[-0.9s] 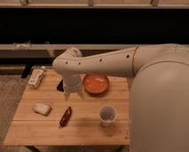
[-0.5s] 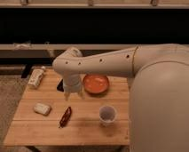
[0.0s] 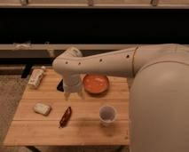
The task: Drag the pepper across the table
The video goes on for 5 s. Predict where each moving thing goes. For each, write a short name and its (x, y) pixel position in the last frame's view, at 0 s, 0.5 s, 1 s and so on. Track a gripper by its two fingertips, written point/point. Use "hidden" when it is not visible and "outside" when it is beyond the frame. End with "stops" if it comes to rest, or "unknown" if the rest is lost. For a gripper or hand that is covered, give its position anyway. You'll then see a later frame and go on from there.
robot's right gripper: (66, 100)/(85, 98) (66, 100)/(85, 98) (66, 100)/(85, 98) (66, 100)/(85, 98) (61, 102)/(79, 99) (55, 106)/(72, 104) (59, 106)/(75, 105) (61, 106)/(77, 106) (61, 109)/(77, 109) (65, 111)/(74, 111) (69, 109)/(71, 109)

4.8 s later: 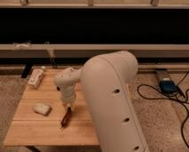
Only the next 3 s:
dark red pepper: (66, 117) (66, 113) (66, 109) (66, 103) (67, 97) (70, 96) (72, 94)
robot's right gripper: (69, 110)/(71, 110) (69, 107)/(70, 107) (69, 102)/(70, 102) (69, 95)/(70, 95) (68, 90)/(72, 90) (64, 88)/(79, 87) (62, 87)/(79, 86)

